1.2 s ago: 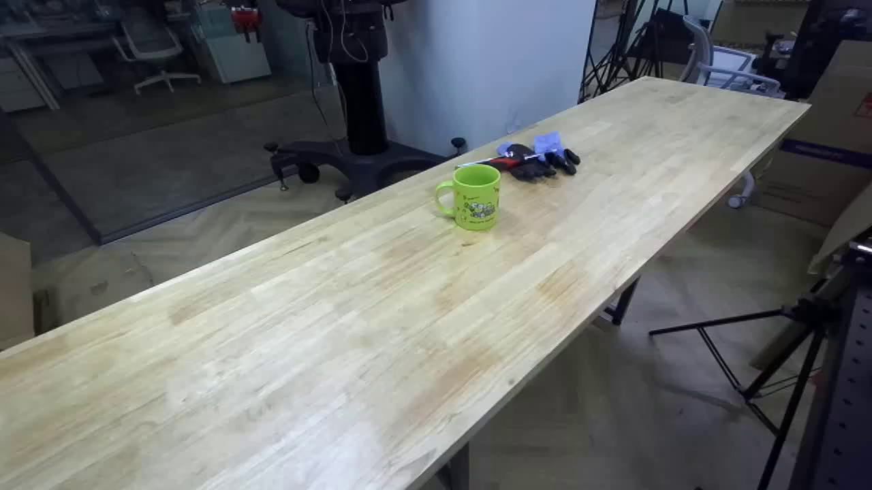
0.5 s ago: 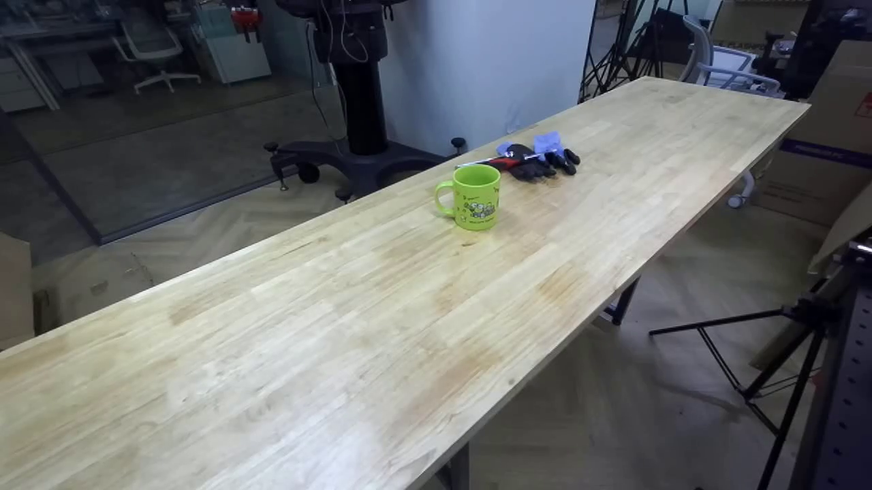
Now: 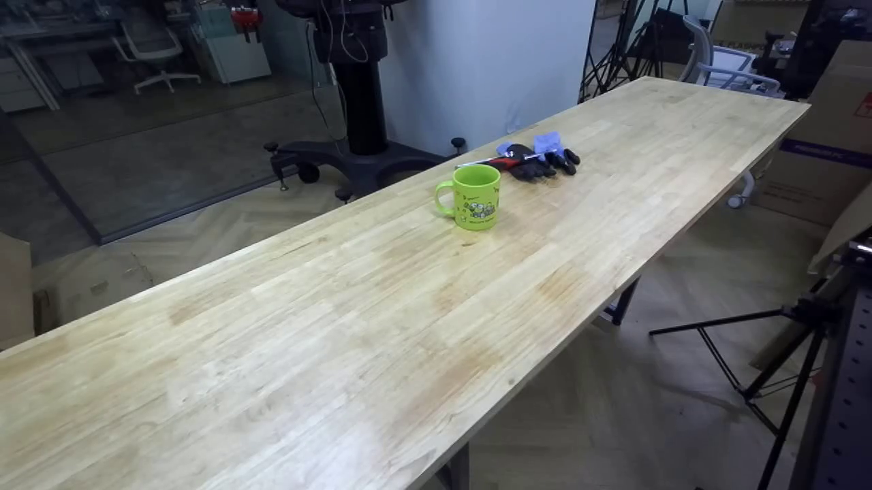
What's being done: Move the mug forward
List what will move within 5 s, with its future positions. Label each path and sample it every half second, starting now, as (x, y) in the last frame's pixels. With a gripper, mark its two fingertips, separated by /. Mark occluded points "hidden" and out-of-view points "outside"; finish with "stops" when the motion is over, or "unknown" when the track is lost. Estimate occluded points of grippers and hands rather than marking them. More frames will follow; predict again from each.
green printed mug: (473, 197) (473, 197) (473, 197) (473, 197) (473, 197) (473, 197) (473, 197) (474, 197) (478, 197) (493, 197) (503, 199)
gripper: outside outside (621, 50)/(592, 42) (553, 106)/(518, 118) (532, 136)/(499, 149) (529, 154)/(497, 167) (522, 175)/(494, 188) (506, 178)/(493, 184) (499, 178)/(496, 180) (511, 179)/(508, 180) (522, 171)/(519, 173)

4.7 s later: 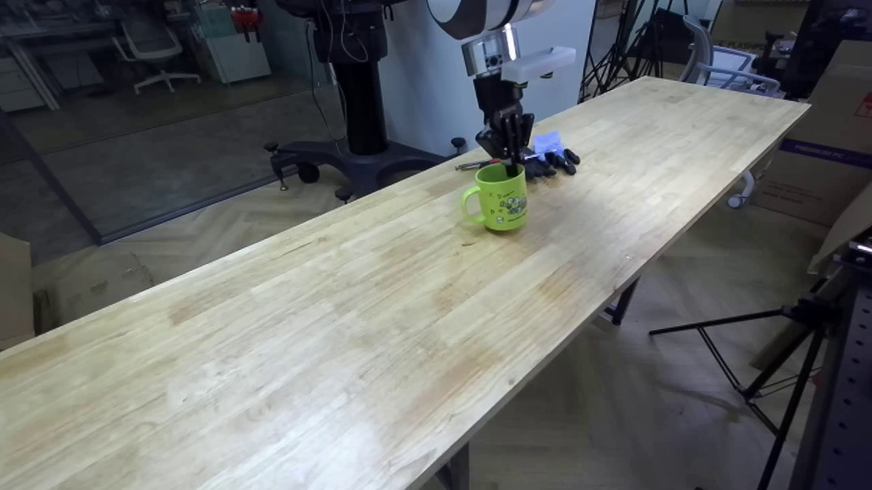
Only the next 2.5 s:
green printed mug: (499, 197) (504, 202) (495, 238) (493, 243) stops
gripper: (517, 175)/(514, 177) (527, 179)/(523, 181) (520, 213)/(516, 215) (515, 220)/(511, 222) (524, 211)/(506, 219) (528, 159)/(487, 173)

